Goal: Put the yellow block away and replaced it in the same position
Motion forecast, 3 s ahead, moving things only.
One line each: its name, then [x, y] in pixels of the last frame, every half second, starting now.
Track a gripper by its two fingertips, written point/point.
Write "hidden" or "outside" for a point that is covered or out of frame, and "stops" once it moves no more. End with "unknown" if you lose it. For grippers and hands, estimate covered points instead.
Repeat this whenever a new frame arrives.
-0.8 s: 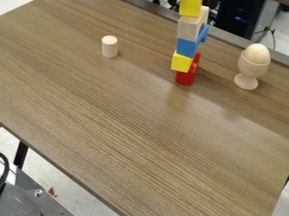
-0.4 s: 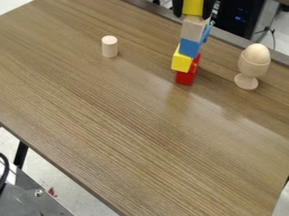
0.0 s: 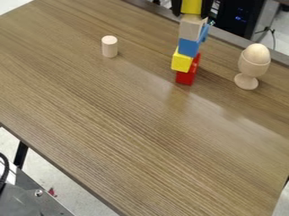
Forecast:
yellow block: [191, 4] hidden hidden [200, 0] [200, 0] [198, 3] [194, 7]
robot gripper: [177, 15]/[204, 18] outside outside outside [184, 8]/[213, 10] [183, 13]/[211, 16] [177, 15]/[215, 18]

